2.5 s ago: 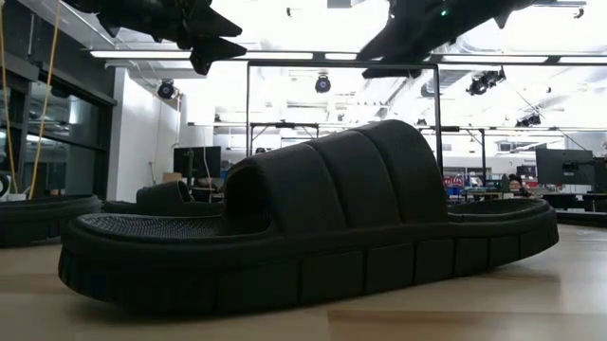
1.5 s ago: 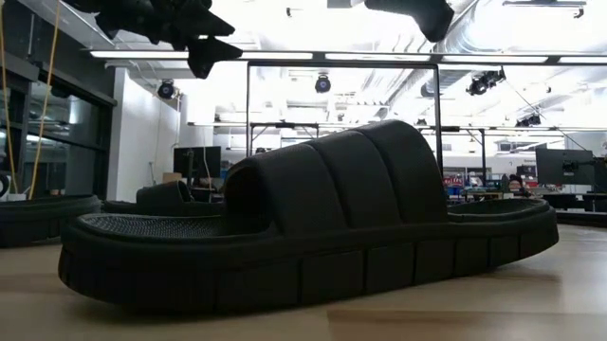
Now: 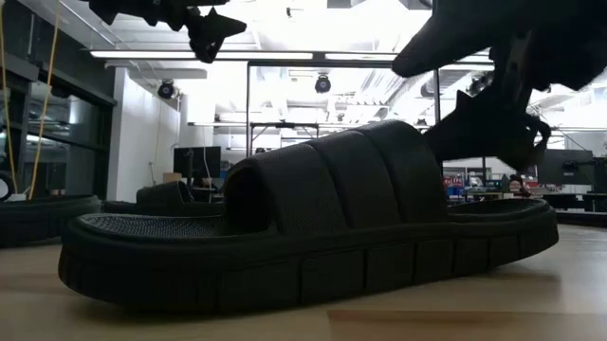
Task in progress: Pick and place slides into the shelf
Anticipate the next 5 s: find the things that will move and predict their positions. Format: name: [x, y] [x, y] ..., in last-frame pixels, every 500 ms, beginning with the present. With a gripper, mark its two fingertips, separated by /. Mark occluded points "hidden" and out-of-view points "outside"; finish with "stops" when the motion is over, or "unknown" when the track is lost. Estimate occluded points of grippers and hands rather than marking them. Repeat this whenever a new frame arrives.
black slide sandal: [309, 225] [309, 225] [309, 225] [299, 219] [283, 208] [267, 196] [269, 132] [276, 54] [278, 11] [269, 16] [243, 2]
robot's left gripper: [244, 25]/[231, 1] [244, 24]/[232, 0] [244, 25]/[232, 0] [244, 25]/[232, 1] [244, 25]/[232, 1] [245, 26]/[233, 2] [240, 22]/outside outside outside outside outside
robot's right gripper: [394, 76]/[402, 157] [370, 96]/[381, 182] [315, 87]/[335, 183] [302, 148]/[322, 191] [302, 144]/[303, 147] [288, 104]/[288, 104] [346, 31]/[346, 31] outside outside outside outside

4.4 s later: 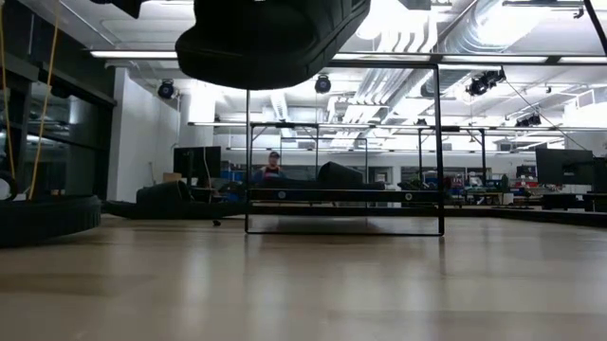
black slide sandal: [275, 19] [245, 3] [238, 0] hidden [232, 1] [232, 1] [231, 1] [234, 18] [237, 50] [203, 44] [179, 24]

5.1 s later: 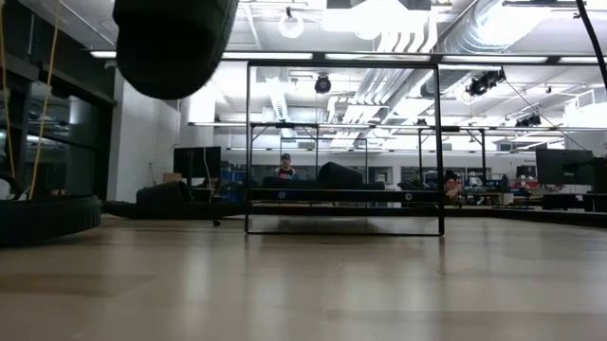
black slide sandal: [176, 21] [169, 3] [159, 2] [139, 5] [135, 6] [136, 5] [135, 4] [134, 4] [134, 4] [136, 4] [150, 4]
robot's right gripper: outside outside outside outside outside outside outside outside/[256, 20] [201, 2]/[222, 36] outside/[213, 29] outside/[215, 29]

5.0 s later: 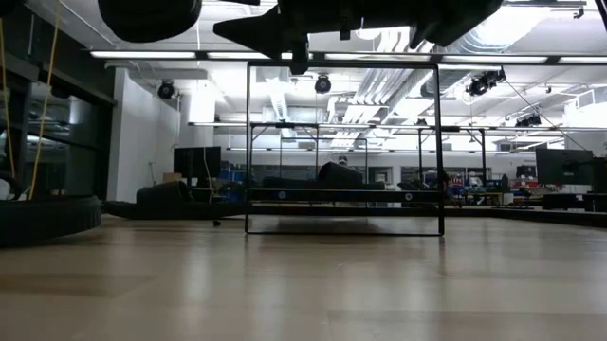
black slide sandal: [150, 4] [165, 4] [159, 3] [155, 2] [151, 1] [147, 0] [149, 0] [151, 0] [148, 1] [181, 0] [246, 0]
black metal shelf: [344, 149] [345, 149] [331, 148] [333, 147] stops
robot's right gripper: outside/[215, 29] outside/[191, 32] [113, 4]/[147, 44] outside/[148, 39] outside/[156, 22] outside outside outside outside outside outside

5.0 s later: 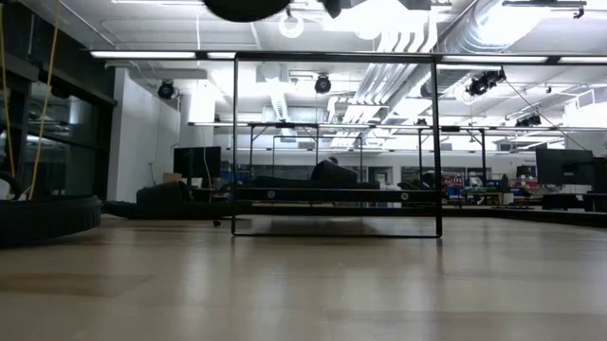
black slide sandal: [246, 0] [297, 5] [305, 21] [330, 55] [336, 99] [337, 130] [335, 146] [329, 150] [328, 160] [328, 170] [324, 175]
robot's right gripper: outside [311, 16]/[312, 18] [334, 48]/[334, 51] [361, 72]/[361, 75] [369, 117]/[368, 120] [379, 150]/[378, 153] [378, 159]/[378, 162] [372, 164]/[371, 167] [372, 168]/[371, 173] [372, 179]/[372, 189] [377, 188]/[378, 194]

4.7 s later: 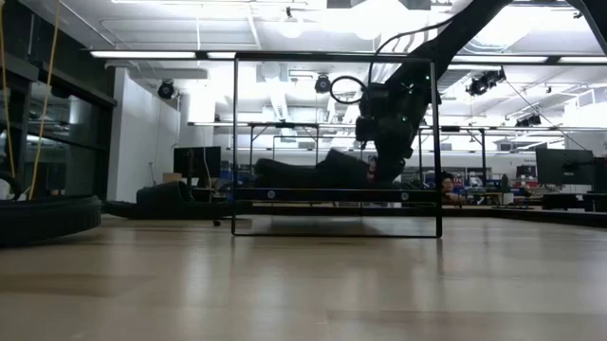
black slide sandal: [327, 173] [322, 176] [318, 178] [315, 179] stops
robot's right gripper: [375, 185]/[376, 193] [374, 186]/[376, 191] [356, 165]/[359, 171] [353, 151]/[353, 162] [340, 157]/[340, 161] [337, 151]/[336, 158] [336, 151]/[332, 157] [325, 129]/[317, 143] [326, 143]/[320, 153] [324, 148]/[321, 156] [324, 156]/[325, 158]

